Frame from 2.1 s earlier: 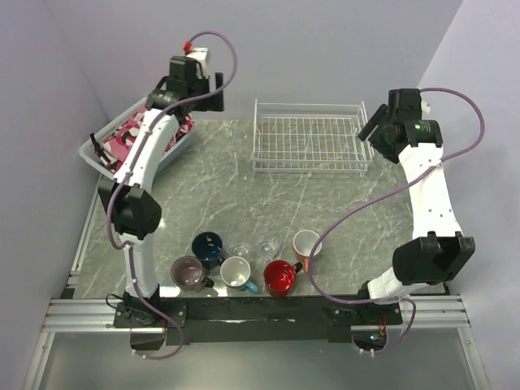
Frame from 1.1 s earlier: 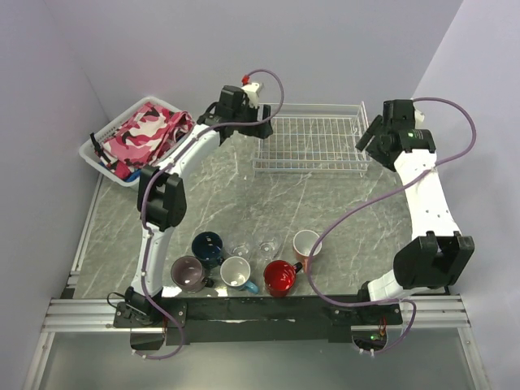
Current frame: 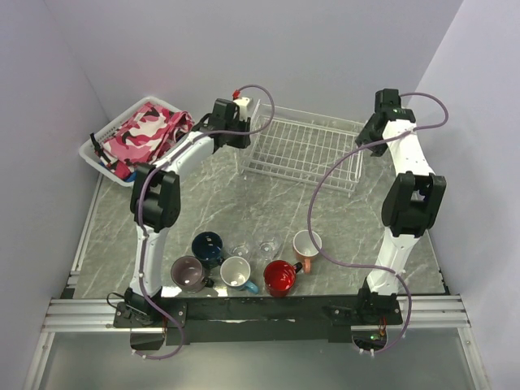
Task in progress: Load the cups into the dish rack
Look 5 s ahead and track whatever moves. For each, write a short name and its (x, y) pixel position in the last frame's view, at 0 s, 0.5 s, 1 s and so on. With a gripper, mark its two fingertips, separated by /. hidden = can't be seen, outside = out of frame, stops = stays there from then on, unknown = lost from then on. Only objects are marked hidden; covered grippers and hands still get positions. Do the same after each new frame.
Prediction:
white wire dish rack: (304, 148) (280, 173) (266, 188) (262, 192) stops
salmon pink mug: (306, 247) (306, 247) (306, 247) (306, 247) (306, 247) (306, 247) (306, 247) (306, 247) (309, 246) (313, 245) (301, 207)
robot's left gripper: (245, 142)/(249, 144) (219, 160)/(222, 161) (196, 187)/(210, 194) (196, 196)/(208, 201) (194, 179)/(206, 184) (160, 132)/(180, 139) (166, 161)/(186, 169) (164, 174)/(184, 182) (161, 175)/(182, 184) (164, 175)/(185, 184) (176, 140)/(199, 148)
robot's right gripper: (361, 148)/(371, 155) (342, 157)/(347, 159) (322, 156)/(325, 158) (311, 148)/(316, 150) (310, 148)/(326, 154) (311, 173)/(329, 176) (319, 242)/(336, 244) (316, 246)/(330, 250) (315, 254)/(326, 257) (317, 255)/(320, 255) (328, 218)/(330, 219)

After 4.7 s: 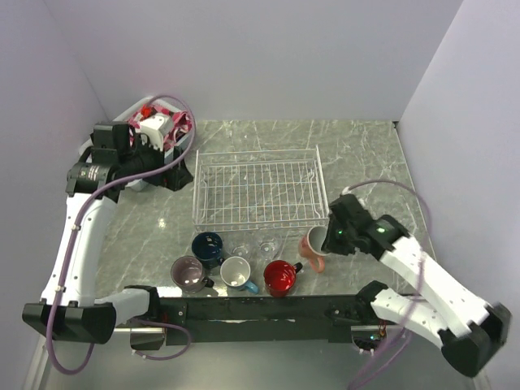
salmon pink mug: (314, 245) (292, 182) (269, 119) (250, 96) (243, 93) (246, 86) (244, 86) (260, 106) (294, 147) (289, 157) (297, 168)
robot's left gripper: (167, 167)/(192, 177) (196, 117)/(211, 123) (227, 118)/(221, 110) (246, 116)/(245, 110) (252, 111)/(253, 103) (253, 108)/(254, 107) (251, 114)/(251, 113) (246, 115)/(248, 115) (283, 165)/(285, 166) (273, 169)/(275, 171) (279, 180)/(281, 182)
robot's right gripper: (323, 248)/(326, 249) (306, 163)/(309, 163) (267, 101)/(268, 102) (243, 100)/(244, 102) (240, 98)/(240, 99) (243, 88)/(243, 90) (247, 98)/(252, 109) (309, 117)/(317, 126) (330, 142)/(337, 152) (329, 148)/(335, 157) (328, 154)/(334, 162)

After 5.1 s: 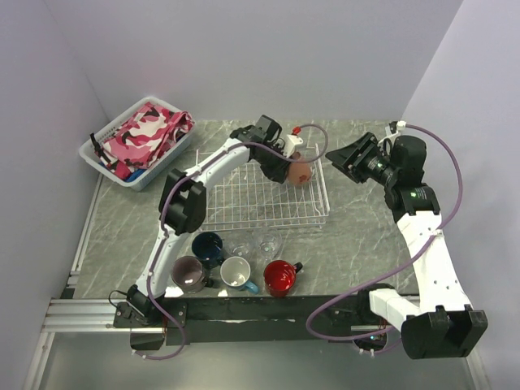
clear glass tumbler: (268, 245) (268, 245) (268, 245) (268, 245) (268, 245) (268, 245) (268, 245) (273, 245) (270, 215) (272, 155) (257, 131)
robot's left gripper: (282, 180)/(283, 182) (282, 174)/(283, 177) (274, 162)/(281, 183) (261, 126)/(274, 146) (201, 150)/(219, 166) (204, 165)/(221, 179) (202, 164)/(220, 178) (201, 164)/(220, 177) (203, 142)/(222, 155) (224, 120)/(229, 120) (229, 131)/(225, 124)
robot's right gripper: (328, 154)/(334, 162) (329, 154)/(335, 161) (332, 154)/(338, 162) (326, 162)/(333, 168) (295, 218)/(306, 217) (284, 235)/(295, 232) (277, 240)/(286, 236) (282, 245)/(287, 243) (284, 223)/(284, 223) (296, 148)/(297, 148) (258, 137)/(258, 137)

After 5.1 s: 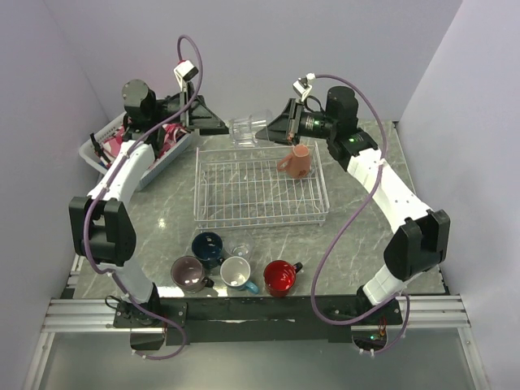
clear glass tumbler: (251, 129) (249, 127) (246, 126) (247, 134) (247, 133) (238, 134) (239, 132) (239, 131) (237, 128) (234, 117) (252, 161)
robot's left gripper: (230, 131)/(226, 125) (233, 132)/(230, 127) (233, 130)/(228, 125) (231, 134)/(225, 128) (235, 134)/(229, 128) (247, 132)/(243, 127) (245, 132)/(240, 126) (243, 132)/(239, 127) (242, 135)/(239, 128) (236, 107)/(242, 106) (248, 153)/(261, 163)
robot's right gripper: (257, 135)/(257, 135) (250, 132)/(250, 133) (248, 131)/(248, 131) (251, 141)/(251, 141) (250, 140)/(250, 140) (240, 142)/(240, 142) (241, 138)/(242, 139) (242, 136)/(242, 137) (247, 133)/(249, 137) (306, 136)/(308, 141) (313, 150)/(316, 153)

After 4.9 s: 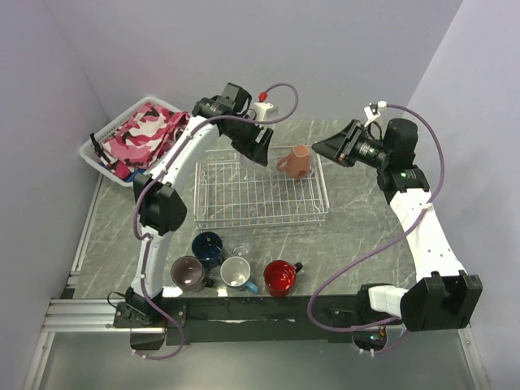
clear glass tumbler: (254, 160) (244, 167) (256, 167) (259, 167) stops
robot's left gripper: (252, 154)/(265, 163) (239, 160)/(252, 173) (246, 162)/(257, 176) (251, 161)/(265, 178) (257, 157)/(272, 170) (263, 155)/(278, 166) (206, 107)/(225, 115) (175, 136)/(196, 142) (165, 152)/(189, 160) (164, 165)/(188, 173) (165, 168)/(188, 176)
robot's right gripper: (314, 145)/(316, 148) (314, 155)/(316, 157) (315, 158)/(317, 160) (315, 159)/(316, 161) (315, 159)/(316, 161) (315, 161)/(316, 162) (294, 173)/(300, 173) (265, 205)/(273, 203) (252, 242)/(260, 238) (246, 241)/(254, 238) (250, 248)/(254, 247)

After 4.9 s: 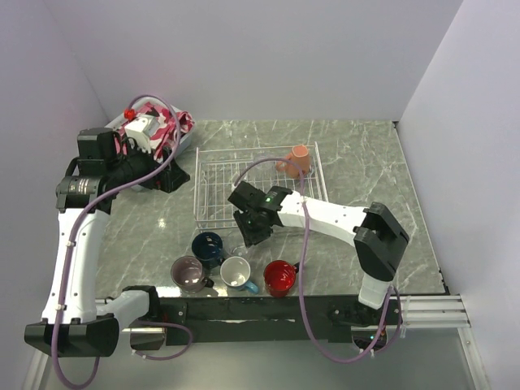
clear glass tumbler: (238, 247) (244, 248) (256, 171) (249, 102) (235, 92) (233, 97) (231, 98) (229, 98) (214, 96) (213, 128) (226, 161)
robot's left gripper: (164, 168)/(188, 176) (163, 162)/(187, 171) (175, 139)/(195, 145) (206, 100)/(205, 91) (216, 99)/(212, 91) (218, 105)/(216, 97) (232, 106)/(230, 99) (232, 105)/(230, 100) (214, 107)/(215, 101) (205, 122)/(220, 127) (215, 155)/(228, 167)
robot's right gripper: (248, 246)/(254, 243) (254, 248)/(254, 248) (262, 181)/(263, 181) (257, 109)/(257, 109) (240, 102)/(240, 102) (239, 108)/(239, 108) (234, 108)/(234, 108) (232, 109)/(233, 109) (247, 113)/(251, 125) (301, 116)/(306, 124) (307, 137)/(313, 145)

